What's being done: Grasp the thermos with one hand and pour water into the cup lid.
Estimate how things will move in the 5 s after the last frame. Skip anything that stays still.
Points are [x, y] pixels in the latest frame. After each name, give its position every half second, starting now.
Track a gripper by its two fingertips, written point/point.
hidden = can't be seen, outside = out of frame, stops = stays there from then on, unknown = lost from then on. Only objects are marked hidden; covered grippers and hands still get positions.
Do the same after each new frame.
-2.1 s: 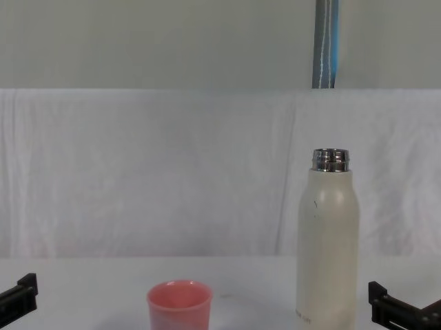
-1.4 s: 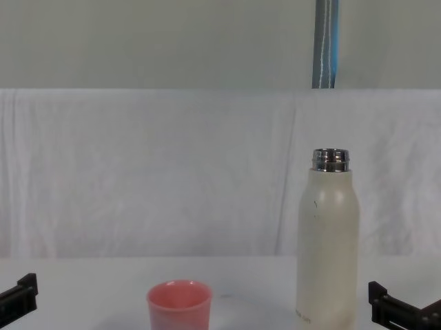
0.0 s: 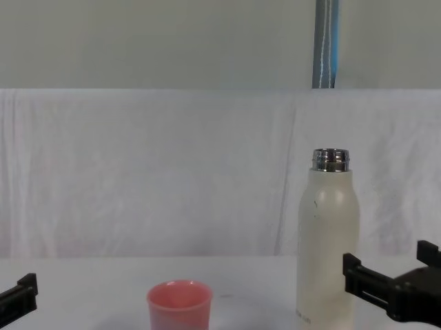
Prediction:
robot's right gripper: [345, 257]/[416, 248] [335, 244]/[400, 235] [334, 229]/[394, 224] [326, 229]/[383, 224] [316, 238]/[370, 231] [308, 238]/[360, 232] [300, 238]/[352, 232] [298, 244]/[349, 238] stops

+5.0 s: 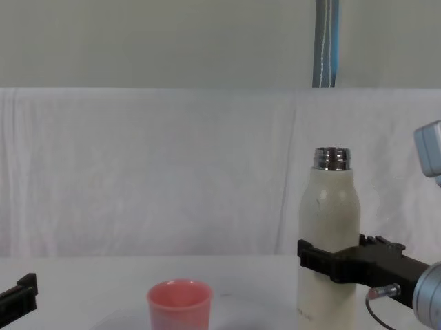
cream thermos bottle: [329, 246] [312, 213] [294, 222] [277, 237] [274, 245] [273, 247] [269, 245] [266, 247] [269, 245] [274, 240] [275, 238]
robot's right gripper: [299, 242]/[347, 237] [279, 218]/[325, 190] [274, 234]/[309, 185] [261, 258]/[286, 202] [262, 278]/[283, 221] [263, 278]/[278, 220] [261, 274]/[273, 216] [256, 274]/[265, 215] [261, 271]/[267, 213] [266, 266]/[271, 208] [267, 263]/[271, 206]

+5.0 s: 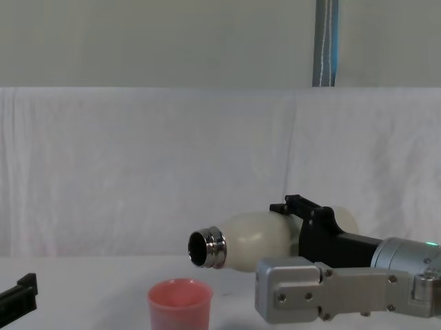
cream thermos bottle: [275, 239] [274, 237] [274, 236] [273, 235] [274, 236] [275, 238] [275, 238] [290, 231] [308, 221] [327, 212] [337, 222]
robot's right gripper: [268, 264]/[271, 206] [267, 261]/[269, 204] [268, 260]/[270, 203] [266, 260]/[268, 203] [267, 261]/[269, 204] [269, 263]/[270, 206] [269, 263]/[271, 206] [263, 265]/[274, 207] [265, 239]/[296, 189] [296, 217]/[342, 193] [307, 217]/[356, 209]

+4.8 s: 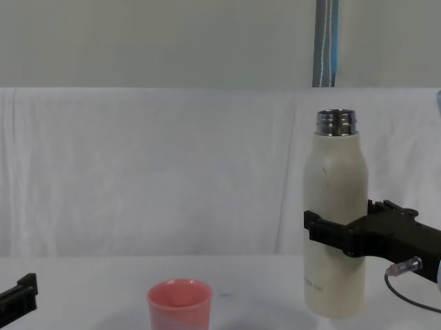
cream thermos bottle: [336, 216] [340, 230] [340, 245] [337, 246] [335, 247] [335, 247] [336, 247] [339, 248] stops
robot's right gripper: [306, 213]/[354, 203] [310, 229]/[358, 221] [309, 244]/[357, 235] [305, 245]/[353, 237] [305, 245]/[352, 237] [304, 244]/[354, 236] [304, 245]/[354, 237] [318, 258]/[368, 250] [340, 272]/[393, 262] [373, 268]/[431, 261] [373, 257]/[433, 245]

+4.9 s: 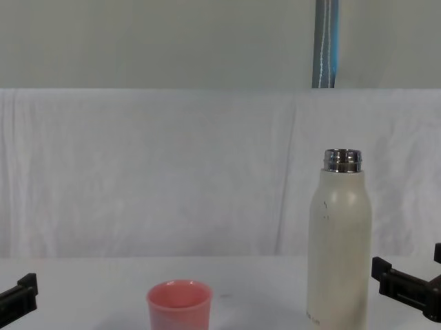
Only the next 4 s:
robot's right gripper: [373, 259]/[433, 249] [368, 259]/[428, 244] [357, 277]/[418, 261] [351, 285]/[412, 270] [368, 284]/[429, 271] stops

